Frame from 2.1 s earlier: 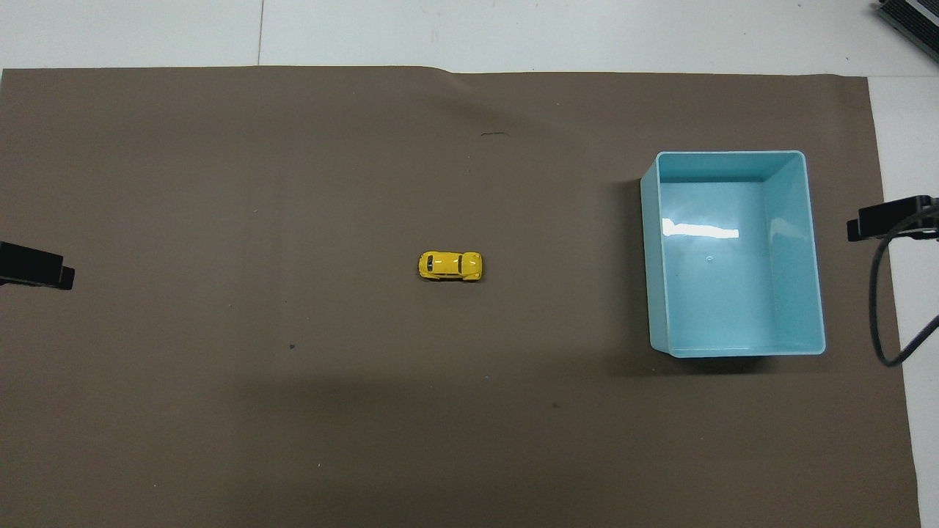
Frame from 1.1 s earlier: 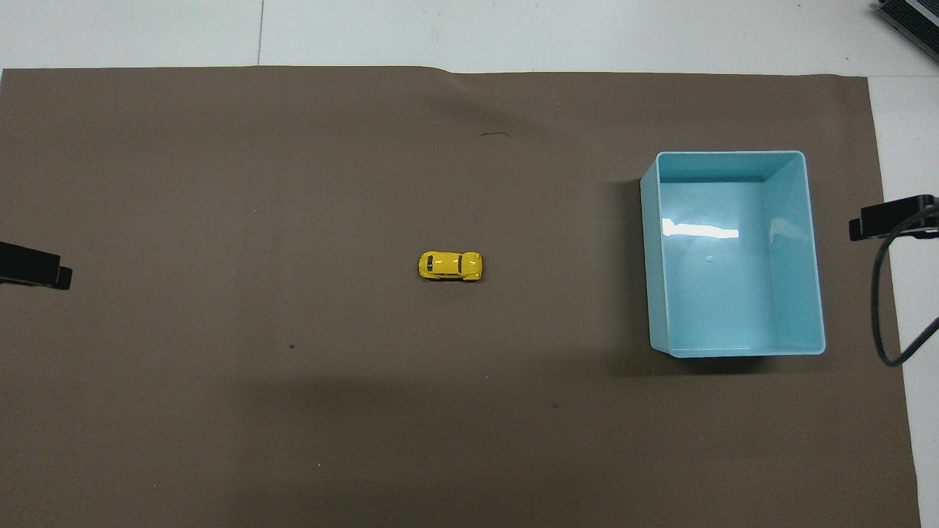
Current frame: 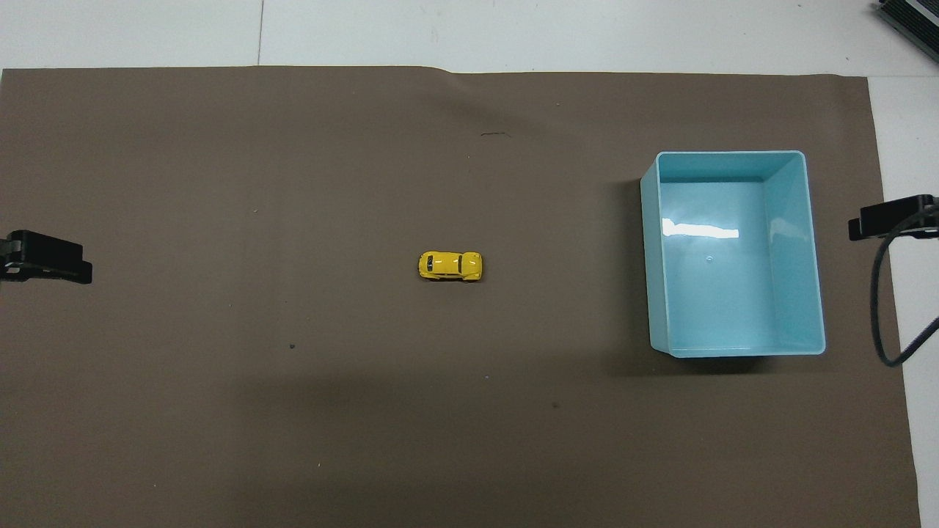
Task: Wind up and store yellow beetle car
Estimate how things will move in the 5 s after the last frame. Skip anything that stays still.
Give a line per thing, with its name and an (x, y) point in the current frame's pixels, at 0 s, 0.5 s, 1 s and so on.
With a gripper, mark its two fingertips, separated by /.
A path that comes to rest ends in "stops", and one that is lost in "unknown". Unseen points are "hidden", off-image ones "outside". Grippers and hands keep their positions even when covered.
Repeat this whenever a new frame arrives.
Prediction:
robot's left gripper: (83, 276)/outside (147, 268)/(63, 286) (185, 254)/(109, 284) (242, 230)/(187, 284) (286, 202)/(263, 270) (324, 195)/(316, 262) (389, 216)/(387, 277) (425, 228)/(424, 284) (440, 232)/(443, 285) (443, 232)/(447, 283) (449, 239)/(453, 290)

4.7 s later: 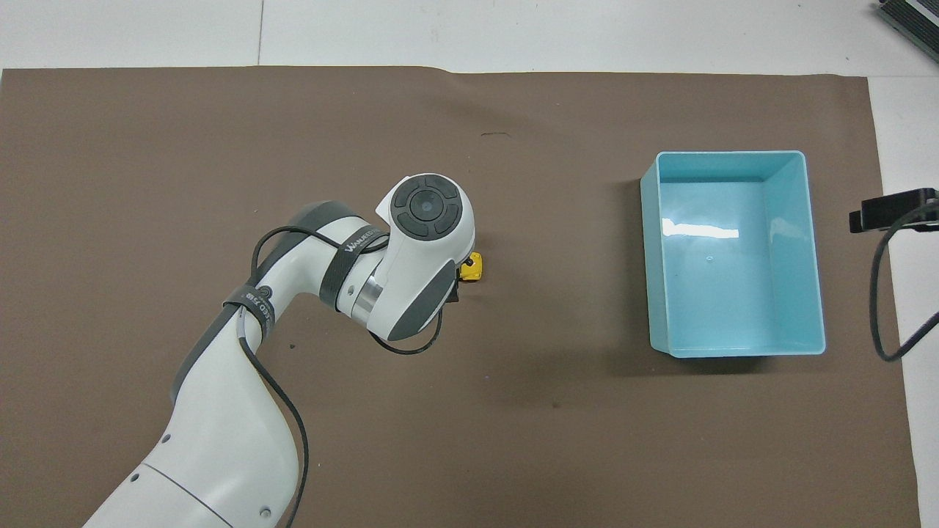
yellow beetle toy car: (450, 265) (450, 265) (450, 265) (450, 265) (452, 268) (449, 267) (422, 265) (393, 264) (390, 264) (440, 263) (605, 258)
robot's left gripper: (445, 233)/(448, 284) (448, 243)/(452, 293) (445, 244)/(451, 294) (443, 244)/(449, 292) (444, 255)/(447, 283) (442, 257)/(444, 278) (414, 255)/(417, 276) (383, 253)/(385, 274) (363, 252)/(364, 275) (344, 237)/(346, 288) (338, 235)/(340, 288)

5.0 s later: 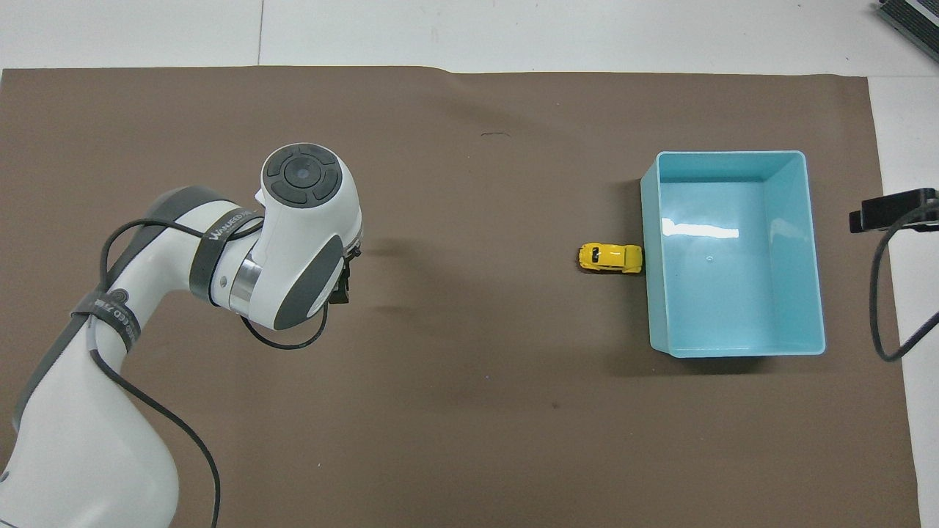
robot's left gripper: (338, 235)/(340, 288) (326, 221)/(327, 275) (316, 204)/(311, 260) (250, 181)/(230, 240) (205, 166)/(169, 224) (177, 171)/(119, 214) (150, 192)/(76, 212) (92, 220)/(10, 224) (34, 245)/outside (25, 251)/outside (37, 253)/outside
robot's right gripper: outside/(858, 221) outside/(858, 221) (931, 220)/(847, 222) (873, 233)/(792, 247) (823, 212)/(763, 264) (740, 205)/(712, 271) (683, 198)/(675, 263) (654, 199)/(651, 261) (635, 203)/(636, 259) (619, 210)/(621, 262) (617, 219)/(618, 269)

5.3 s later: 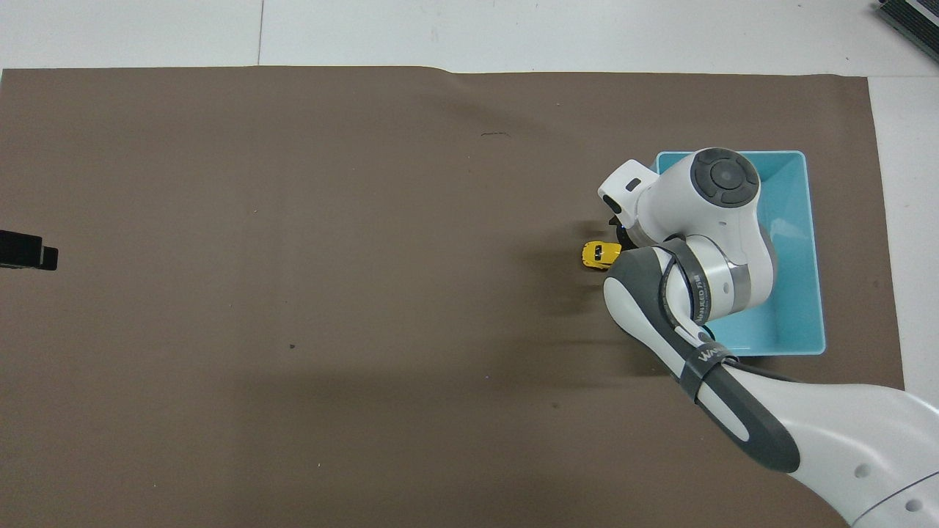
yellow beetle toy car: (613, 257) (613, 257) (614, 258) (615, 258) (616, 257) (626, 255) (647, 255) (690, 258) (762, 262) (754, 269) (742, 275)
robot's right gripper: (615, 224)/(617, 274) (616, 229)/(618, 278) (615, 238)/(616, 276) (614, 246)/(614, 269) (616, 244)/(616, 268) (626, 241)/(627, 267) (649, 240)/(650, 267) (695, 242)/(697, 270) (764, 245)/(769, 273) (754, 254)/(758, 281) (741, 261)/(744, 287)

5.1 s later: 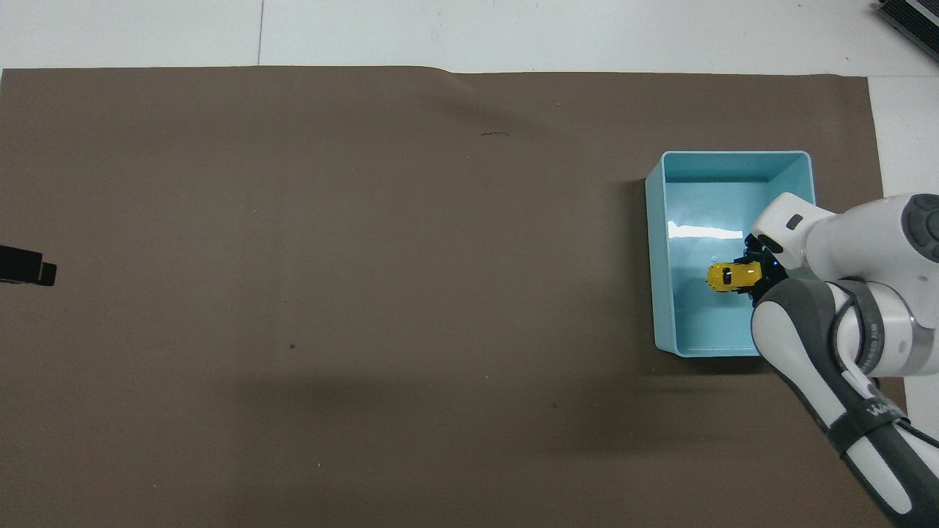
robot's right gripper: (740, 262)/(744, 288) (732, 263)/(735, 288) (730, 265)/(733, 289) (730, 251)/(736, 300) (741, 239)/(747, 290) (768, 212)/(772, 268) (785, 188)/(787, 248) (787, 186)/(789, 246) (794, 172)/(795, 235) (792, 160)/(793, 225) (784, 160)/(772, 227)

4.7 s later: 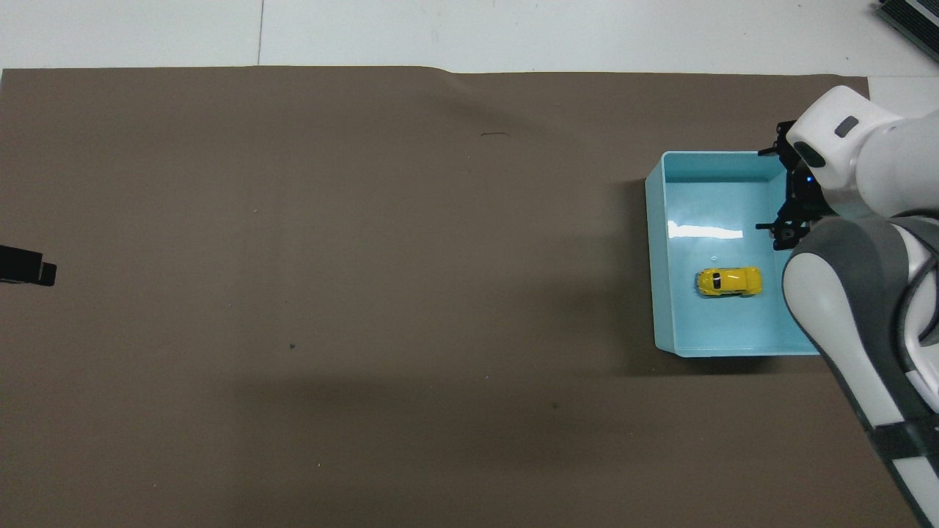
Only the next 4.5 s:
robot's right gripper: (766, 156)/(764, 222) (815, 175)/(792, 240) (862, 182)/(802, 230) (871, 219)/(798, 238) (894, 224)/(822, 229) (911, 233)/(833, 231) (916, 244)/(833, 242) stops

